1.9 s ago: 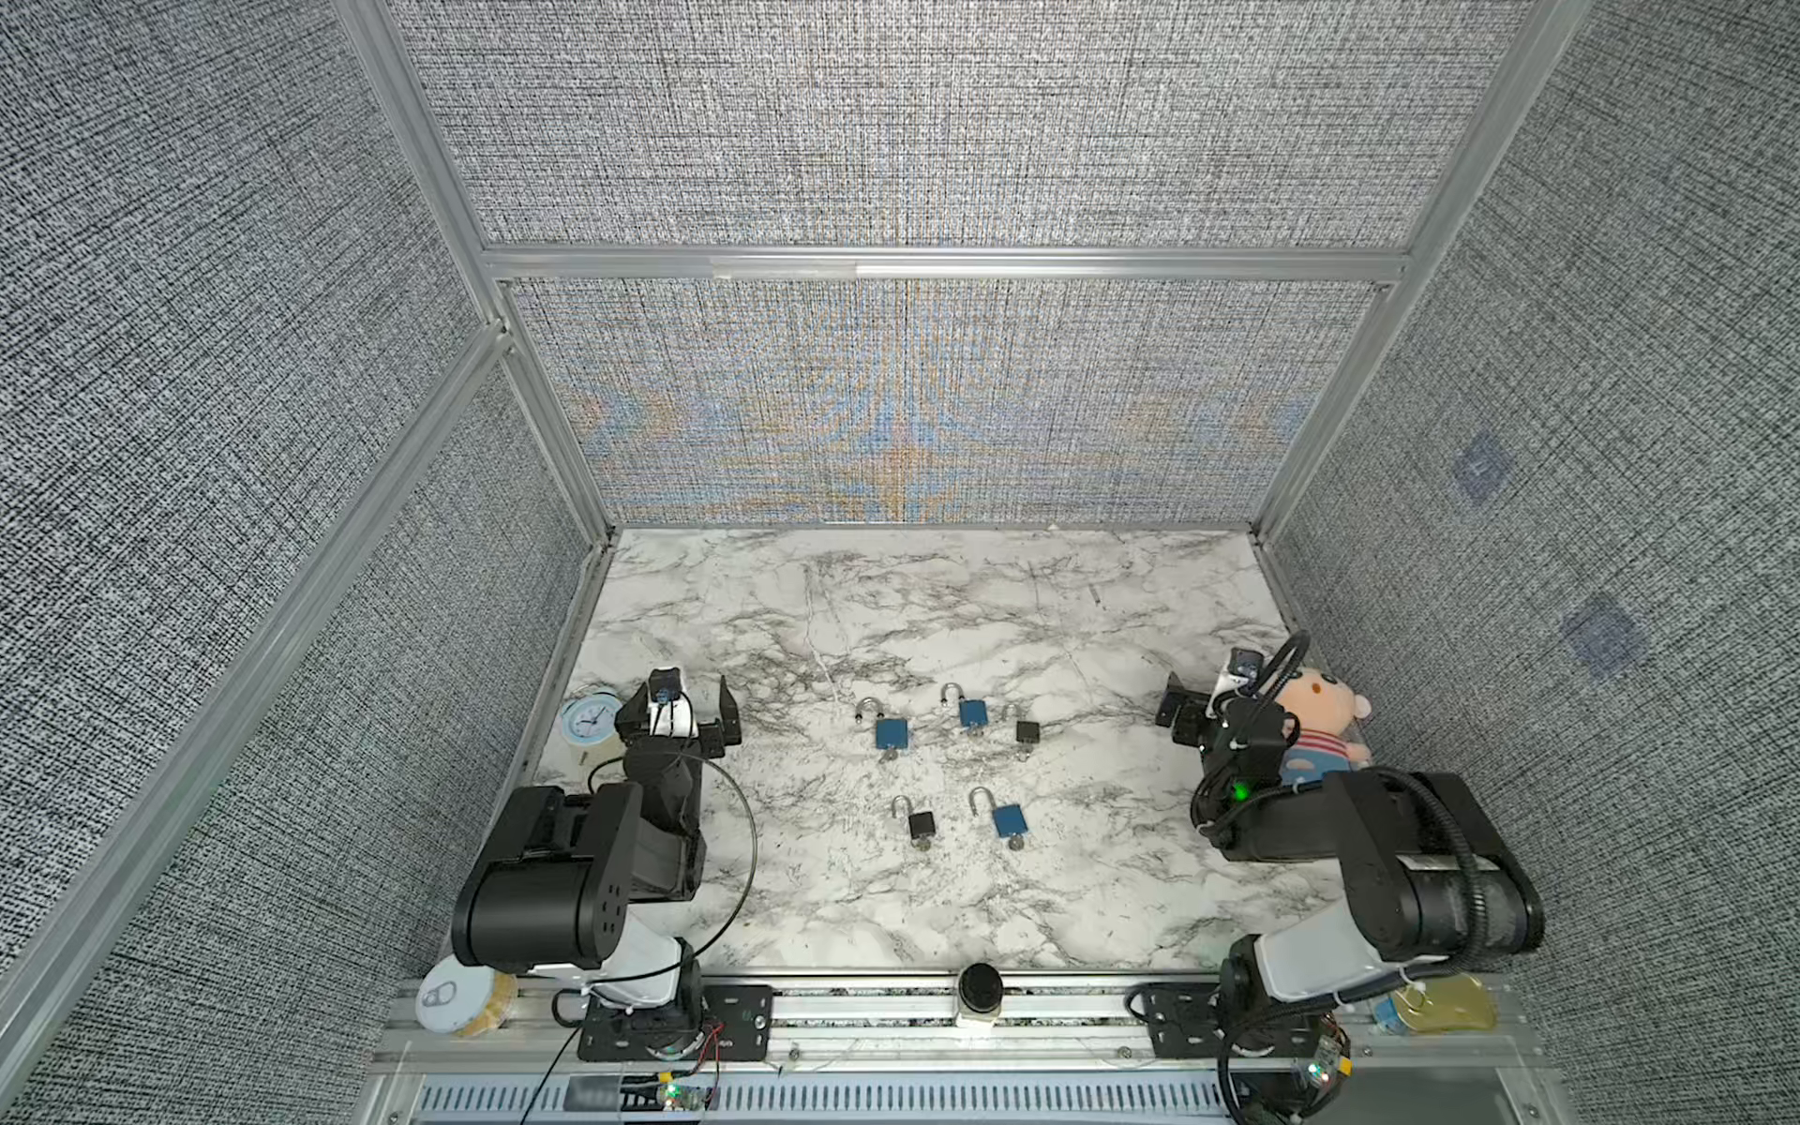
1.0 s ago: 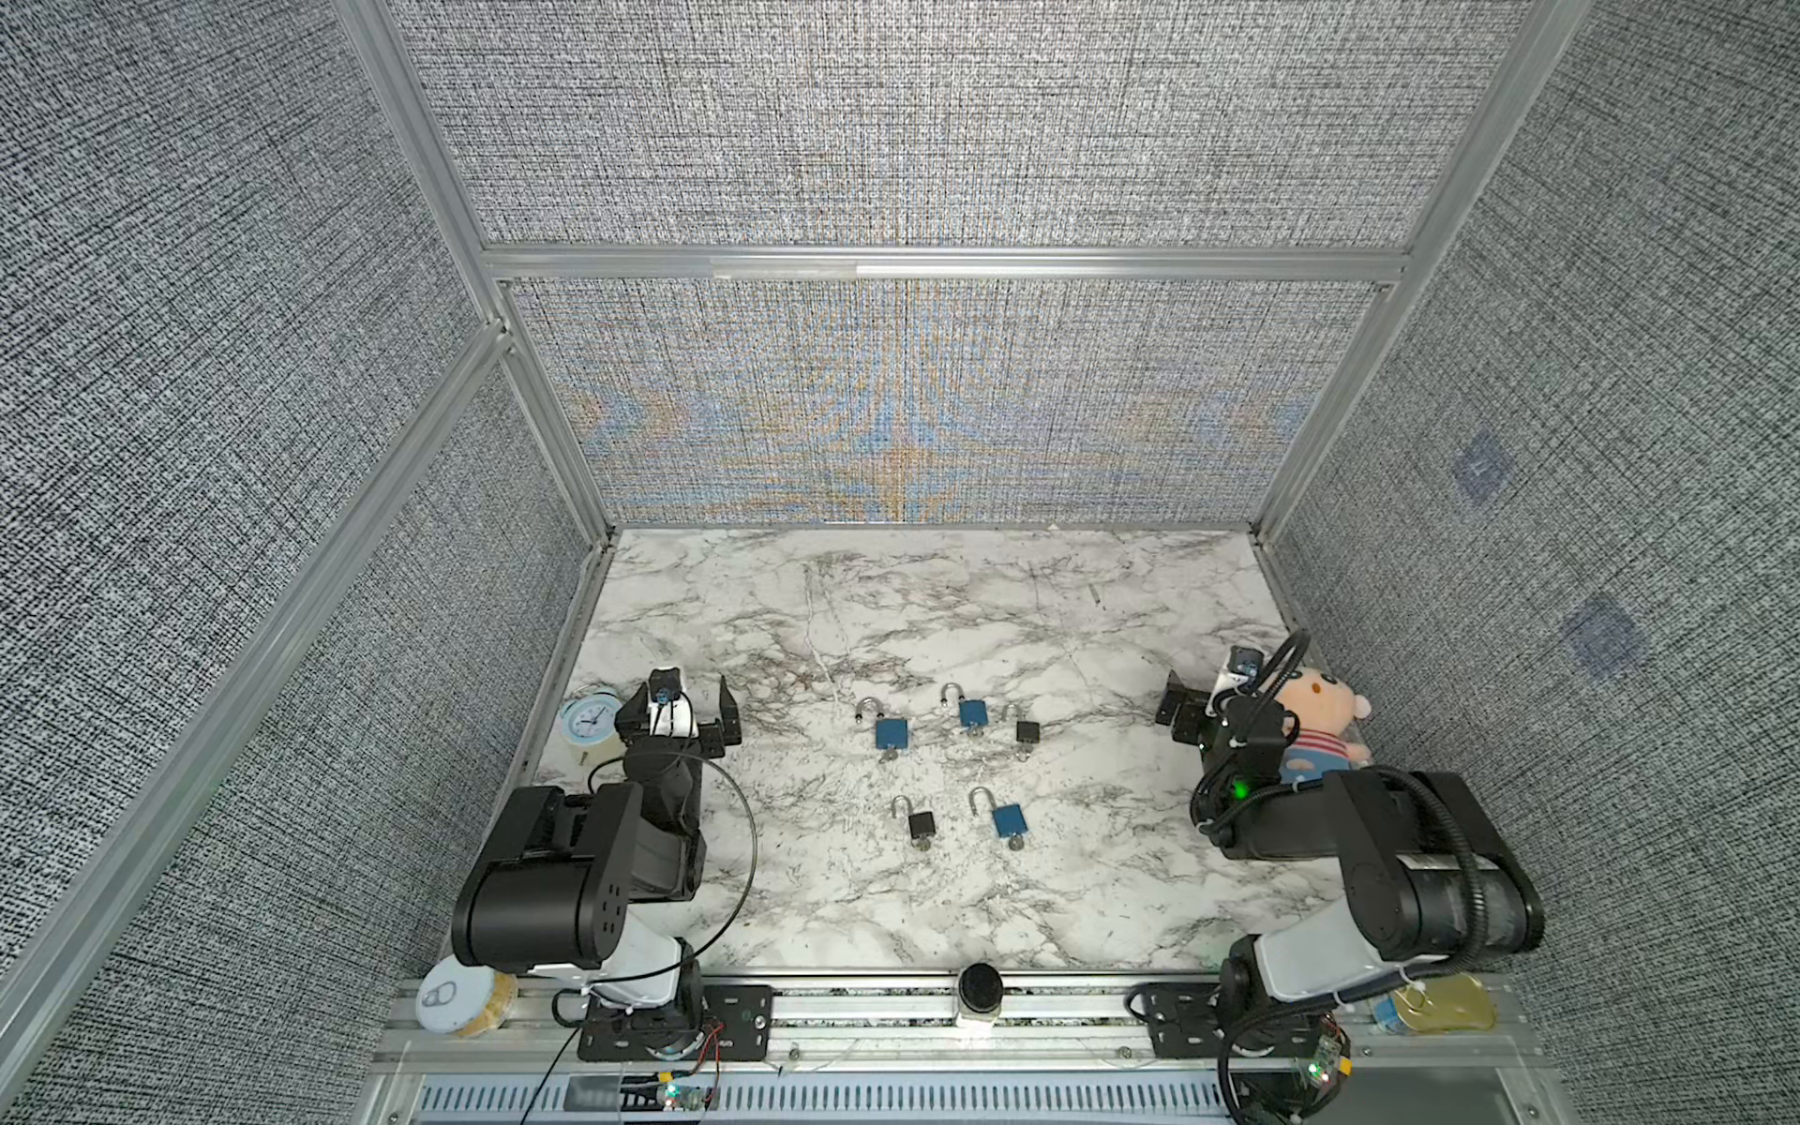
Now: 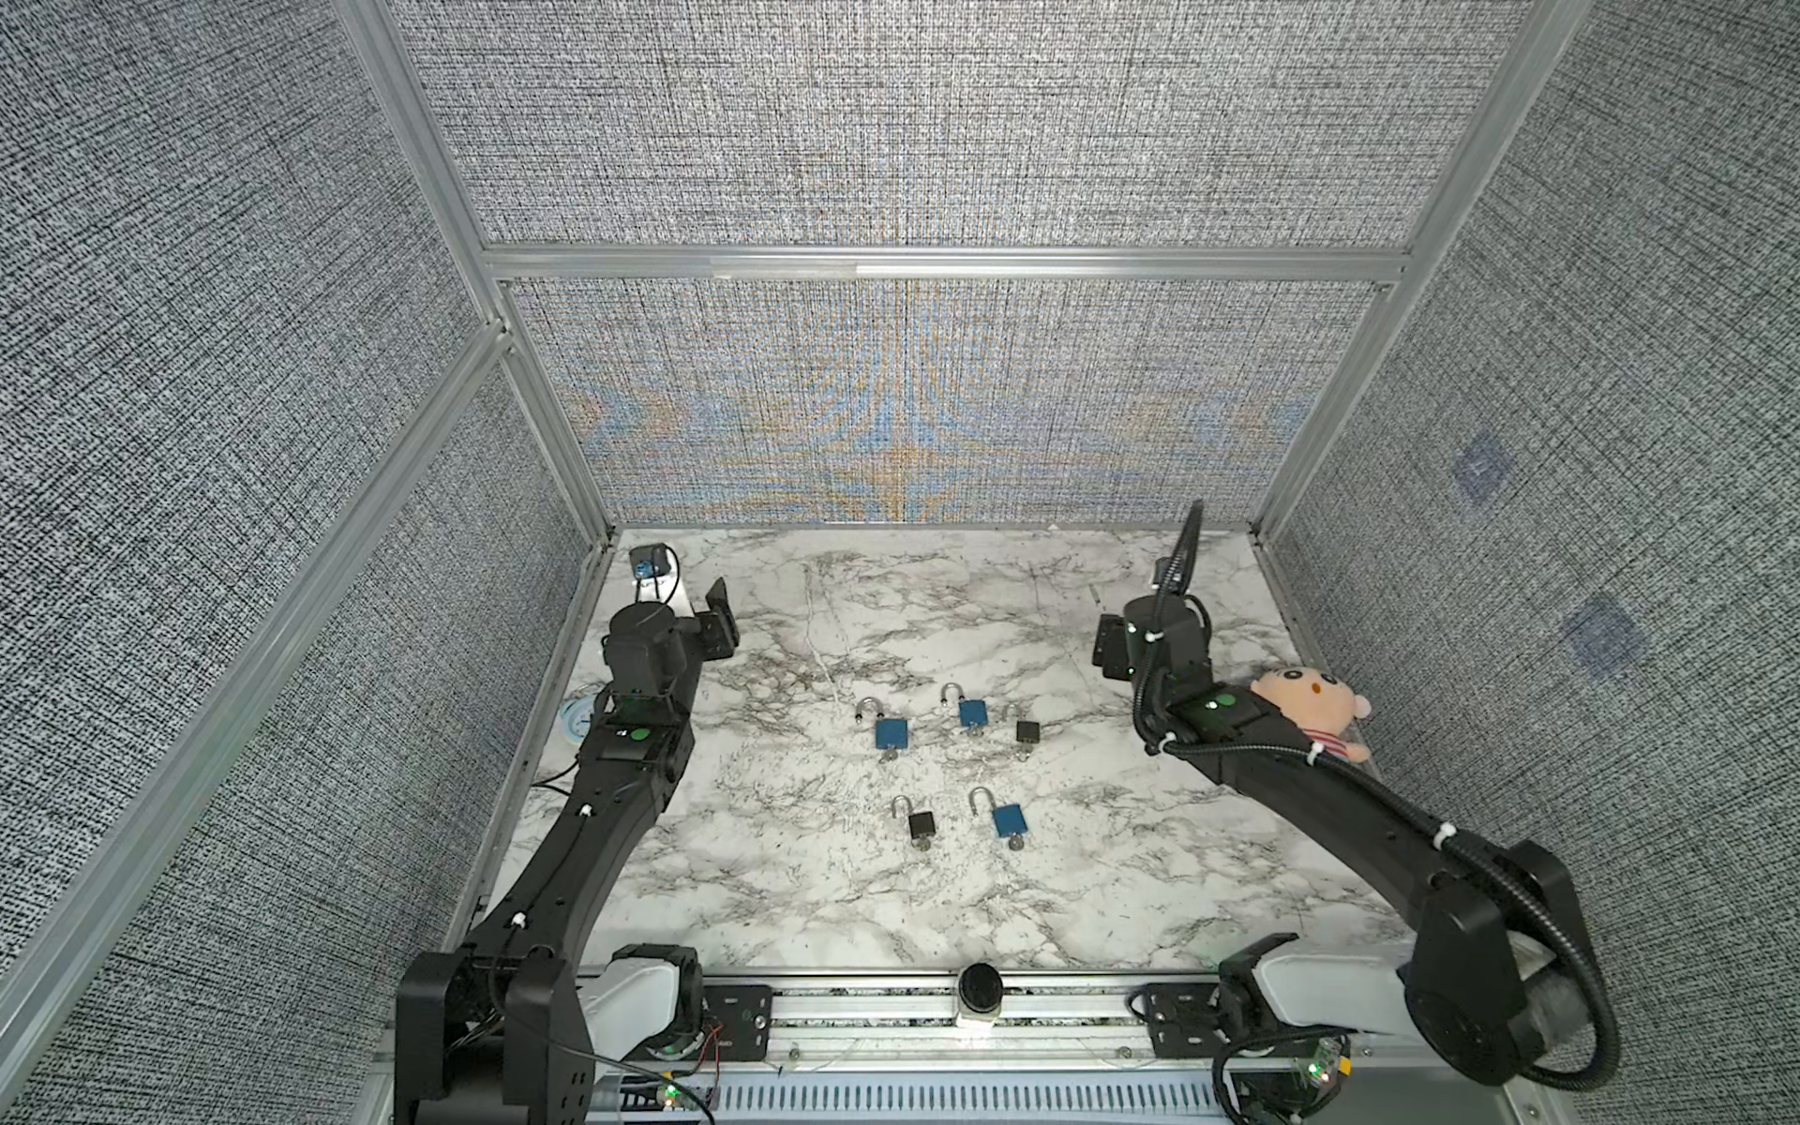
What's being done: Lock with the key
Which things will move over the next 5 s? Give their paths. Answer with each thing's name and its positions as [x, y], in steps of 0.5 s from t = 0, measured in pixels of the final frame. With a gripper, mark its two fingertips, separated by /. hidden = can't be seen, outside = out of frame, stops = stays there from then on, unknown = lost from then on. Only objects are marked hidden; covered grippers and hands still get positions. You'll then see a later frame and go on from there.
small black padlock: [1024, 728] hidden hidden hidden hidden hidden [996, 686] stops
robot's left gripper: [670, 590]/[718, 582] [728, 635]/[768, 630] [744, 634]/[783, 628] [749, 630]/[786, 624] [752, 628]/[788, 623] [778, 627]/[809, 624] [877, 661]/[902, 665] [943, 666]/[964, 672] [956, 669]/[972, 673] stops
robot's right gripper: [1112, 620]/[1173, 628] [1027, 713]/[1070, 714] [1018, 728]/[1052, 731] [1017, 727]/[1044, 730] [1019, 728]/[1043, 731] [1022, 721]/[1040, 722] [1003, 694]/[1020, 694] [988, 691]/[1006, 690] stops

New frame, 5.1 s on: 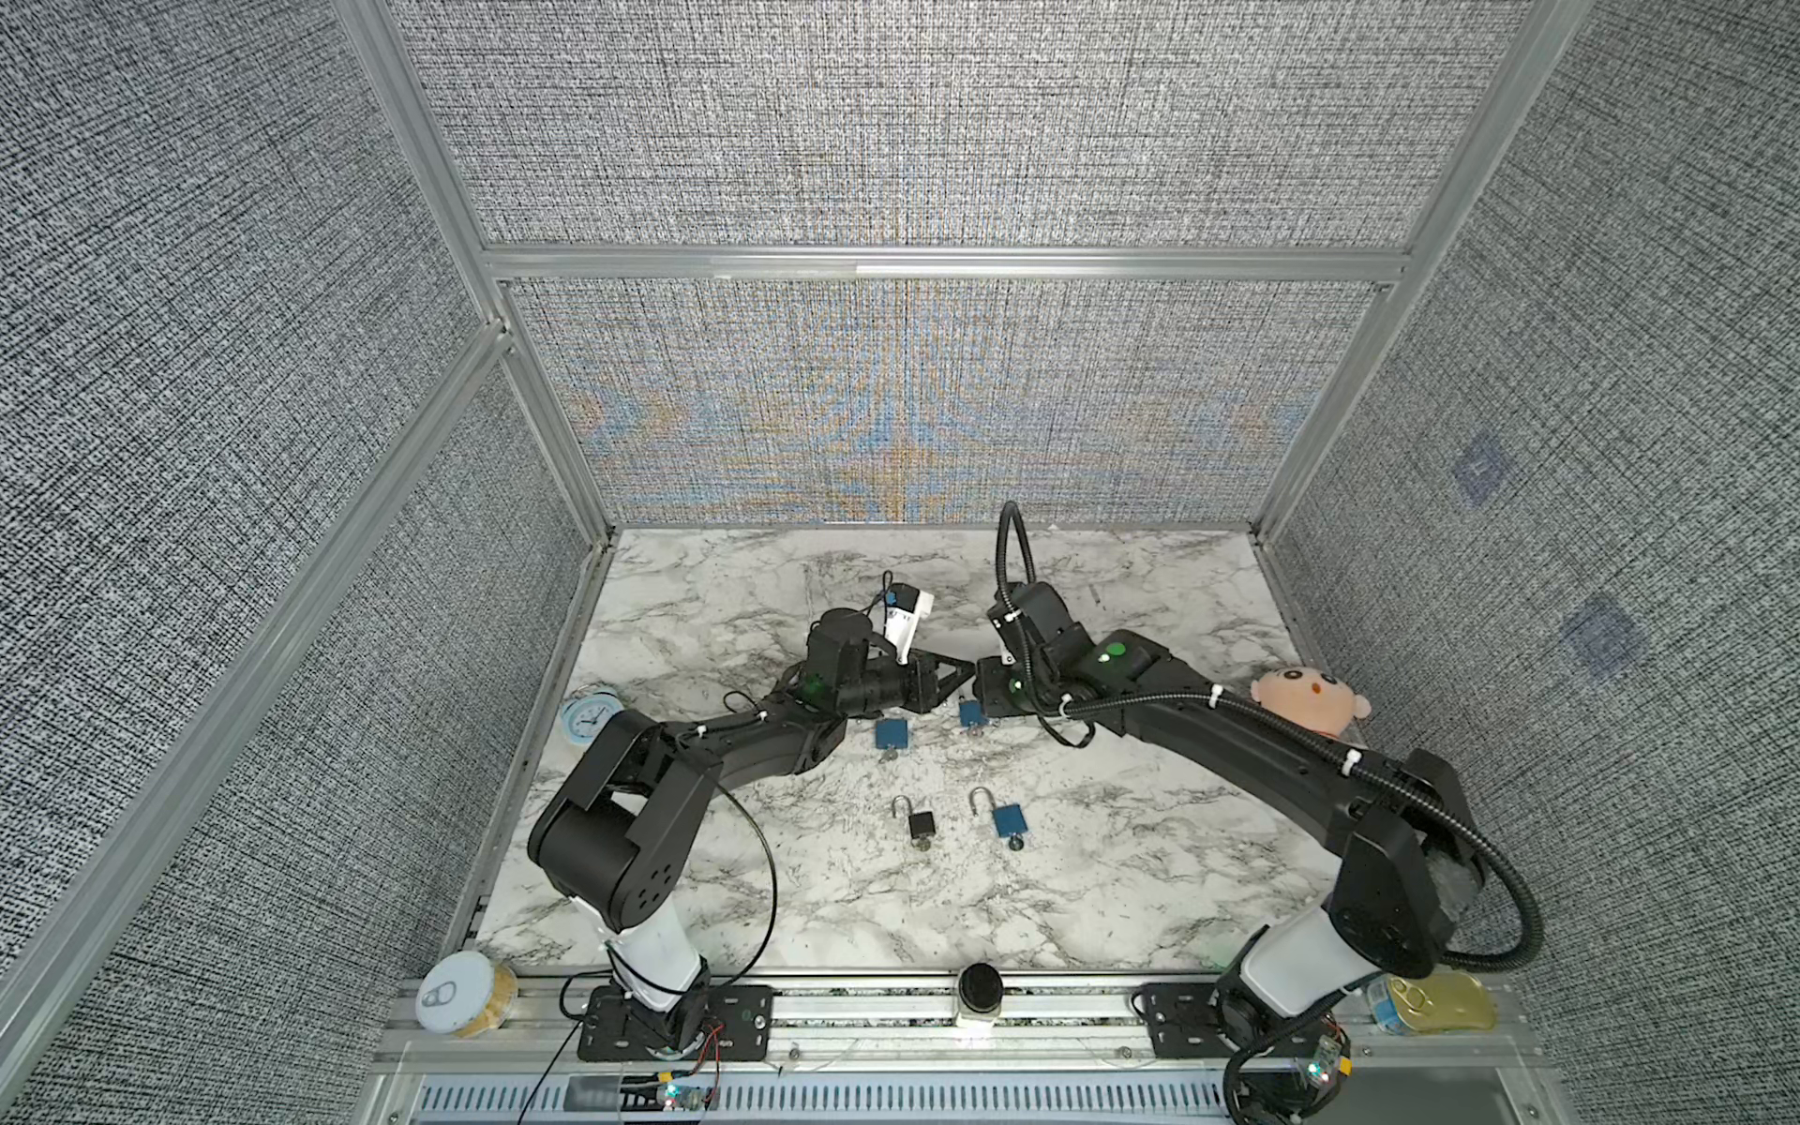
robot's left gripper: [968, 668]/[974, 669] [974, 667]/[976, 668] [970, 652]/[971, 652] [961, 637]/[963, 637] [963, 635]/[964, 635] [958, 629]/[960, 628] [961, 627]/[962, 626] [963, 626]/[965, 625] [963, 623]/[964, 623] [964, 623]/[966, 622] [932, 613]/[958, 609]
robot's right gripper: [980, 687]/[998, 686] [982, 690]/[1000, 689] [983, 684]/[1022, 684] [980, 686]/[1017, 683] [976, 679]/[1013, 674] [967, 670]/[1001, 664] [967, 664]/[993, 660] [969, 656]/[989, 653] [973, 652]/[976, 652] [978, 654]/[981, 653] [1000, 664]/[1003, 664]

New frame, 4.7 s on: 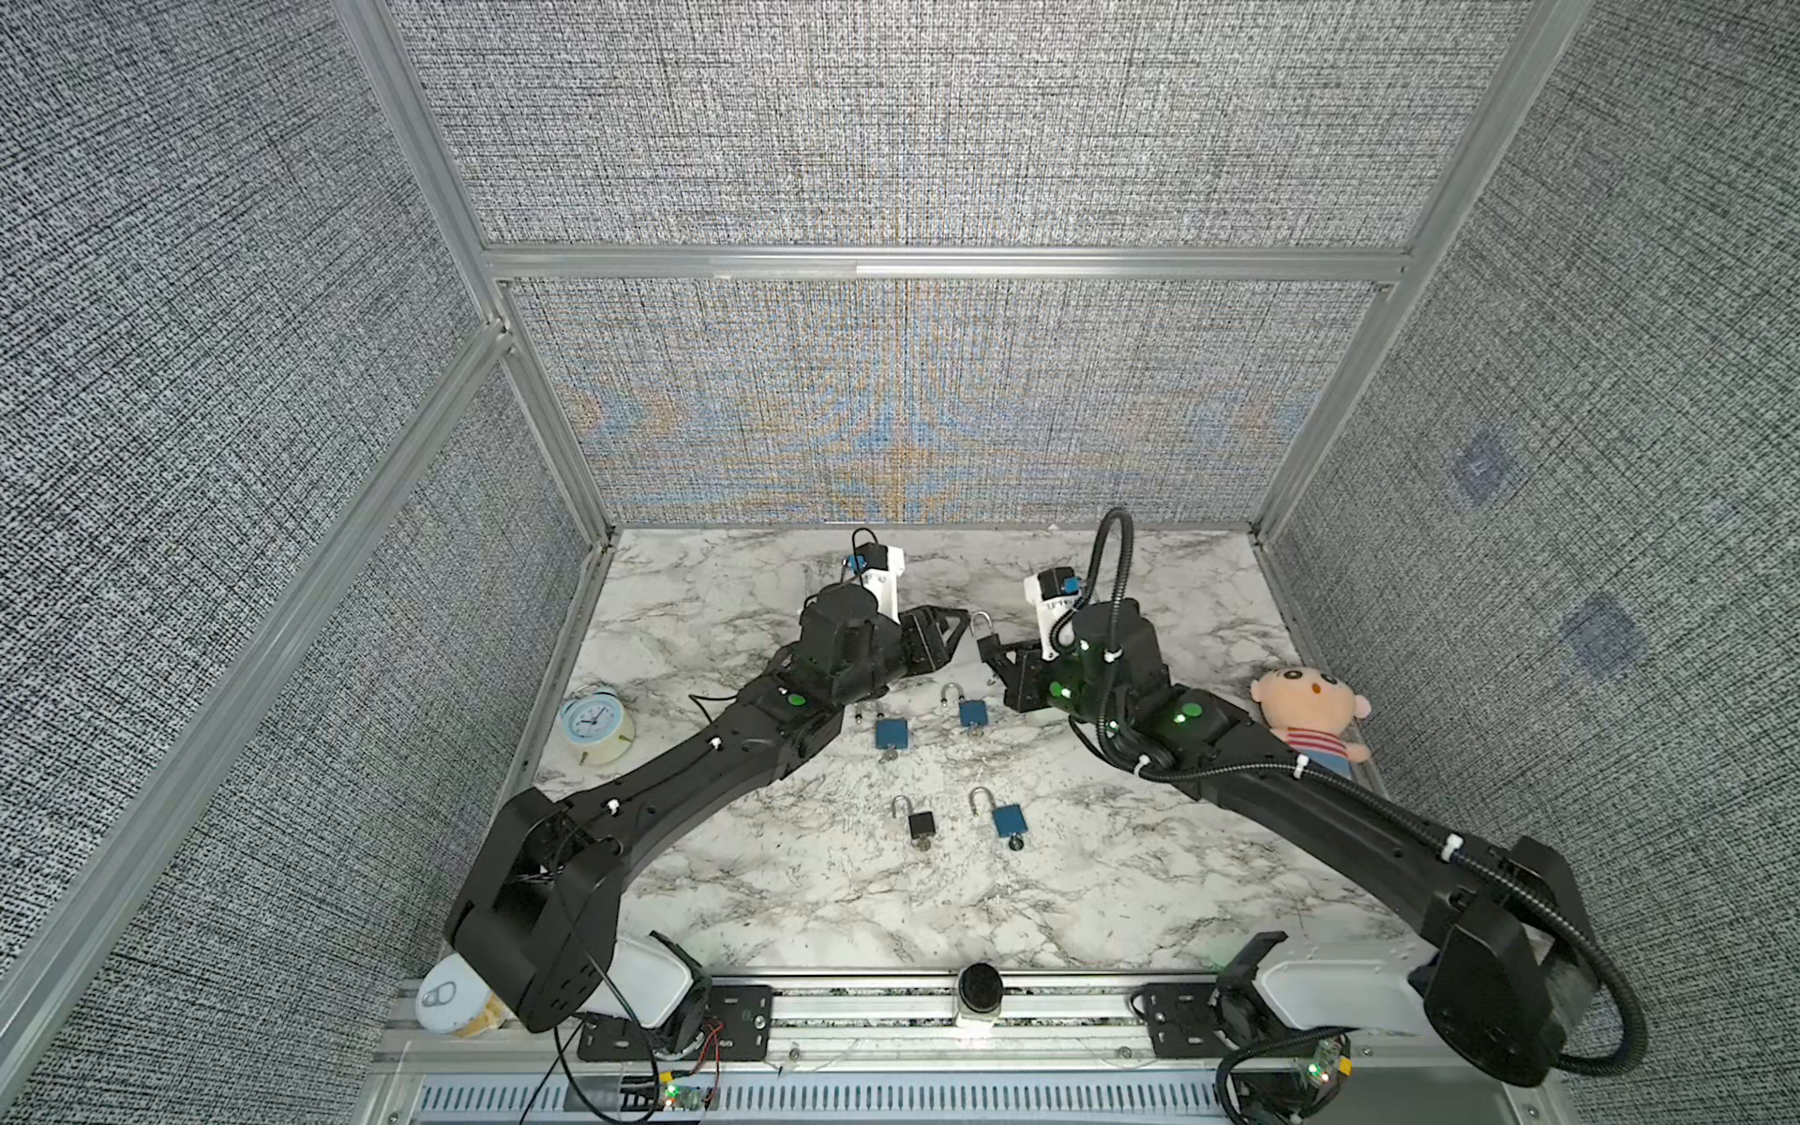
small black padlock: [987, 641] [986, 655] [985, 669] stops
robot's left gripper: [947, 620]/[967, 615] [940, 615]/[966, 617] [956, 637]/[979, 647] [945, 630]/[966, 639] [961, 644]/[974, 651] stops
robot's right gripper: [988, 653]/[992, 652] [998, 674]/[1001, 674] [990, 691]/[992, 691] [990, 693]/[991, 693] [993, 692]/[994, 693] [991, 684]/[992, 684] stops

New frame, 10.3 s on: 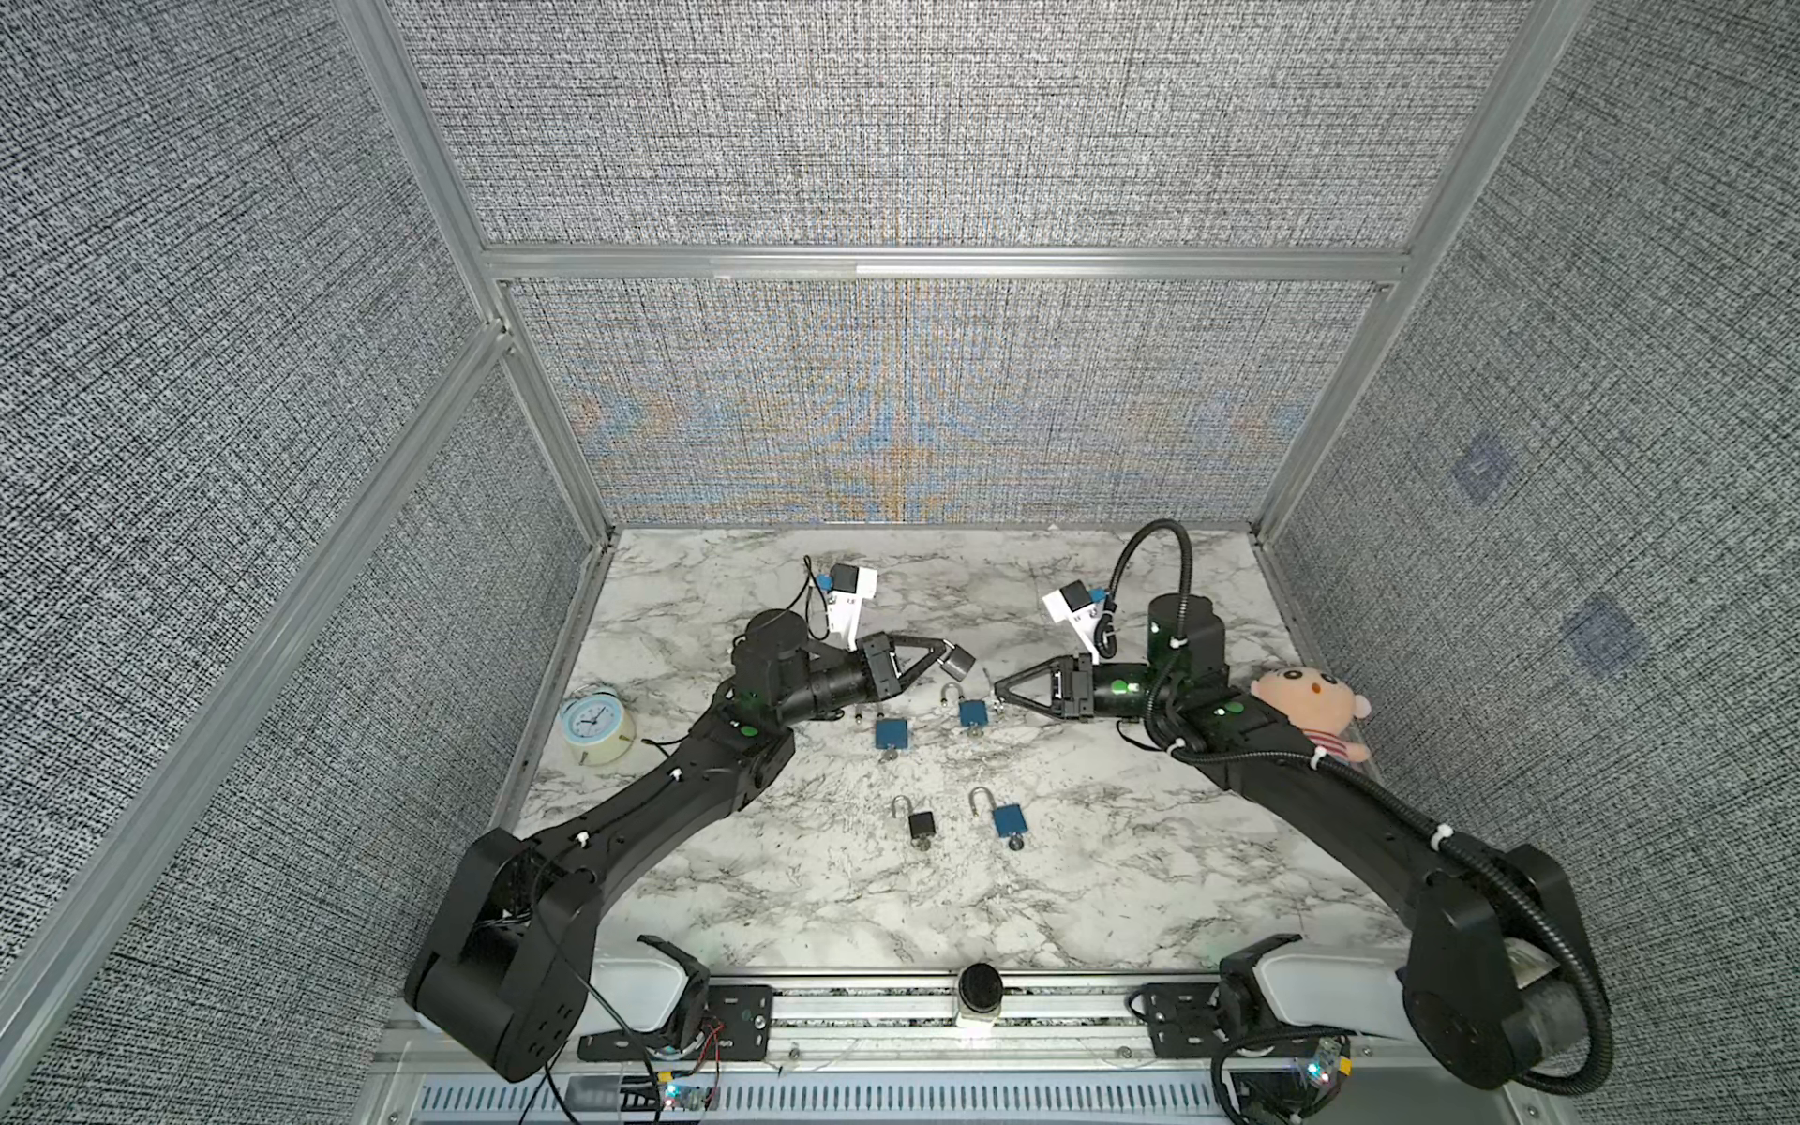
small black padlock: [956, 661] [965, 669] [1037, 688] [1090, 699] [1100, 715] stops
small silver key: [990, 686] [1018, 669] [1105, 658] [1140, 655] [1143, 655] [1142, 656] [1142, 658] [1140, 665] [1124, 688] [1111, 710] [1113, 718]
robot's left gripper: [941, 646]/[942, 645] [953, 653]/[954, 653] [1031, 672]/[1033, 672] [1091, 681]/[1093, 681] [1103, 700]/[1105, 700] [1098, 712]/[1099, 711] [1073, 694]/[1087, 692] [1050, 644]/[1065, 644] [986, 619]/[1000, 620] stops
robot's right gripper: [996, 688]/[996, 689] [1022, 670]/[1022, 670] [1110, 657]/[1110, 658] [1149, 659]/[1149, 660] [1148, 654]/[1149, 655] [1143, 659]/[1144, 660] [1148, 657]/[1148, 657] [1153, 660]/[1154, 660] [1116, 686]/[1117, 686] [1112, 704]/[1113, 705] [1110, 717]/[1111, 717]

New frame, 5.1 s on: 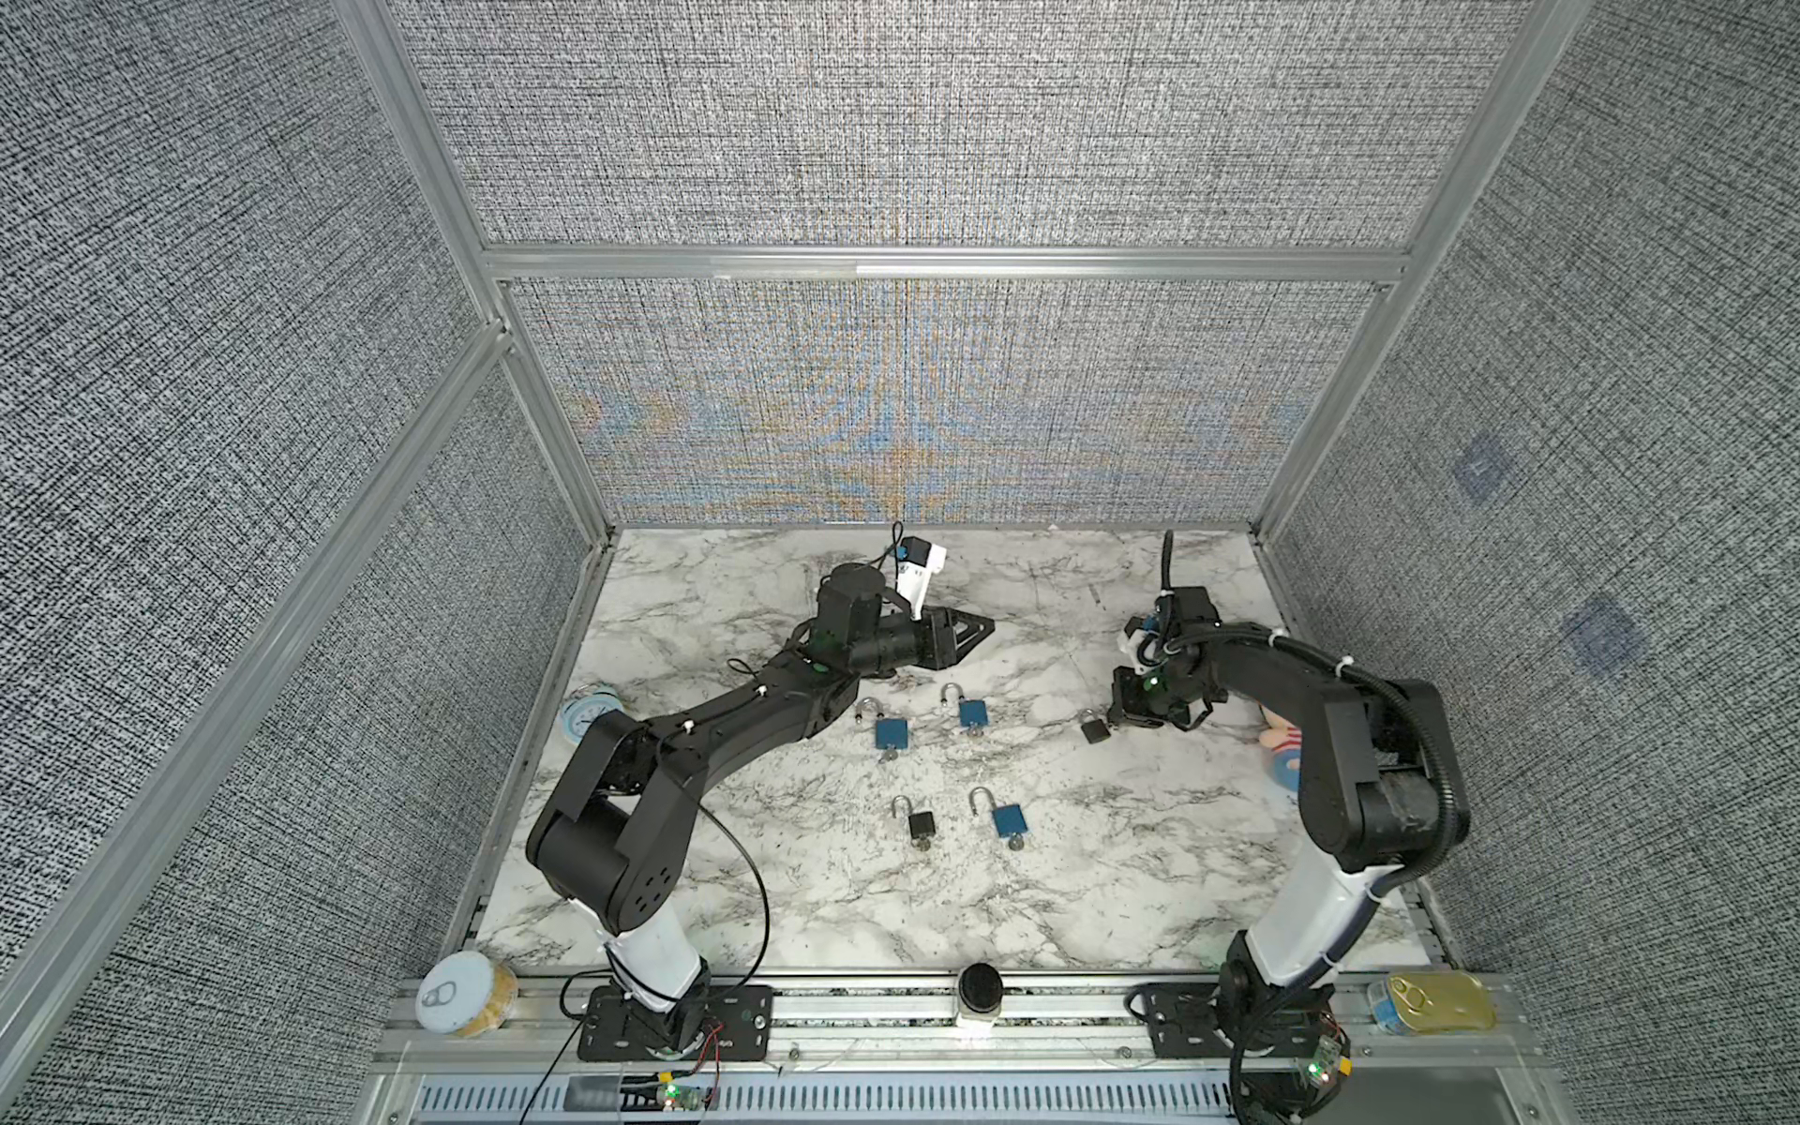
robot's left gripper: [979, 623]/[992, 625] [981, 625]/[993, 627] [953, 627]/[967, 627] [885, 663]/[900, 661] [831, 705]/[852, 701] [820, 726]/[842, 720] [824, 728]/[846, 722] [828, 726]/[850, 720] [830, 724]/[852, 717] [831, 724]/[853, 718] [852, 729]/[872, 725]
robot's right gripper: [1110, 718]/[1111, 718] [1109, 721]/[1119, 722] [1095, 698]/[1107, 698] [1022, 758]/[1043, 754] [989, 803]/[1015, 799] [979, 818]/[1012, 814] [995, 825]/[1030, 822] [995, 822]/[1025, 818] [996, 823]/[1023, 819] [997, 824]/[1021, 821] [988, 802]/[1009, 799]

